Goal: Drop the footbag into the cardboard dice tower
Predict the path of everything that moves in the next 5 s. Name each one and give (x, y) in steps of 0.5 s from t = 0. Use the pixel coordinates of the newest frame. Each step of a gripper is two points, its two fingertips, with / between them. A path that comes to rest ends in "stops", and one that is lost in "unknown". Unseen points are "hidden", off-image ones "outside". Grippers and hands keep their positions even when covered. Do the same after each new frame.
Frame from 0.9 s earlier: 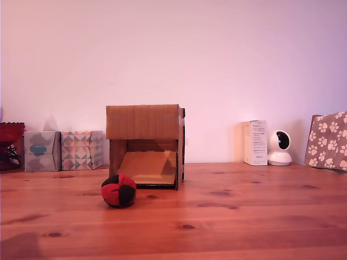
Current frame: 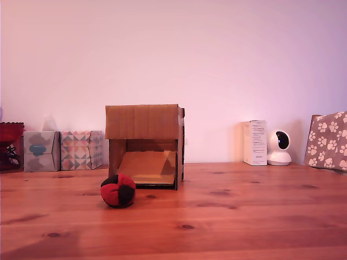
red and black footbag: (118, 191) (118, 191) (118, 191) (118, 191) (118, 191) (118, 190) (118, 189) (112, 130) (112, 63) (130, 58) (139, 75)
black robot gripper: outside outside (72, 124)/(61, 124) (89, 135)/(77, 135) (118, 153)/(105, 153) (123, 172)/(111, 170) (128, 191)/(118, 186) (124, 136)/(114, 131) (123, 69)/(113, 65) (138, 63)/(130, 60) (146, 79)/(138, 75)

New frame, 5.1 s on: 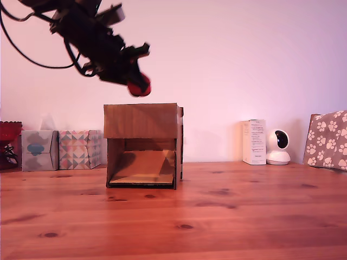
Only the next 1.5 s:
red and black footbag: (139, 85) (137, 99) (117, 185) (118, 185)
black robot gripper: (146, 88)/(138, 85) (147, 82)/(131, 86) (132, 75)/(127, 77) (128, 78)/(125, 81)

